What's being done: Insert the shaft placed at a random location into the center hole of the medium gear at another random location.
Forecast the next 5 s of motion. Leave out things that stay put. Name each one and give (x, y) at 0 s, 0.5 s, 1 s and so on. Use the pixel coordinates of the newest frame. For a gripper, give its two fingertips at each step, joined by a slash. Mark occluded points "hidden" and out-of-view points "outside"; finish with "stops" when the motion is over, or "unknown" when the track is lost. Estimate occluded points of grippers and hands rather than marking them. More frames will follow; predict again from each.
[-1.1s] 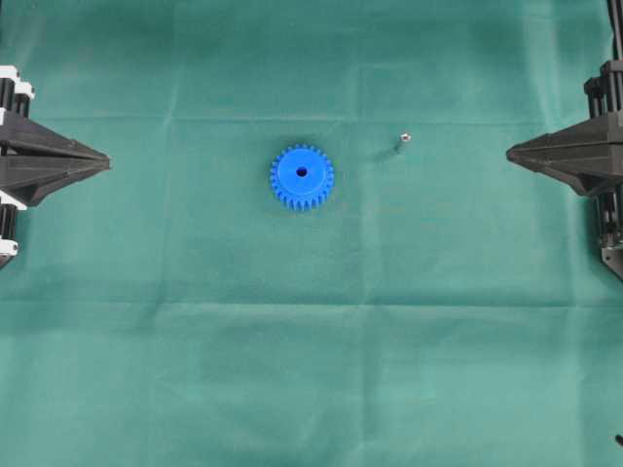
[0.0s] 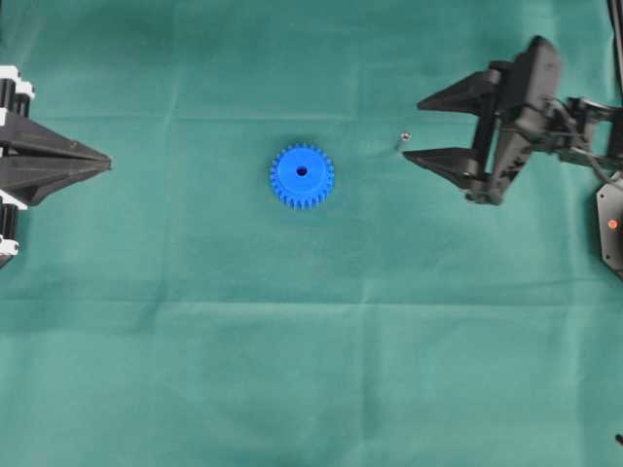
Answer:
small metal shaft: (403, 143) (403, 143) (402, 142) (399, 135) (391, 125) (355, 137) (304, 156) (301, 161) stops
right gripper: (418, 106)/(403, 155) (406, 116)/(393, 156) (400, 129)/(394, 146) (397, 124)/(394, 135) (390, 111)/(387, 123) (354, 125)/(351, 136) (299, 143)/(296, 155) (294, 150)/(291, 163) stops

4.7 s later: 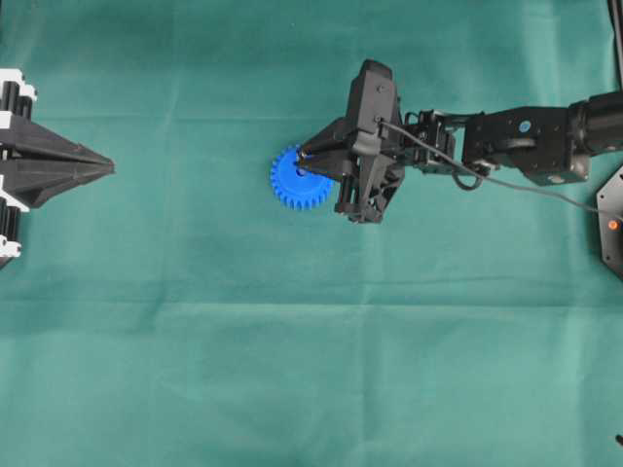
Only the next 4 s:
right gripper: (298, 151)/(295, 163) (297, 154)/(294, 167) (297, 158)/(294, 170) (296, 161)/(293, 173) (298, 154)/(291, 187) (298, 143)/(289, 192) (312, 138)/(302, 188) (335, 135)/(325, 187) (349, 133)/(340, 186)

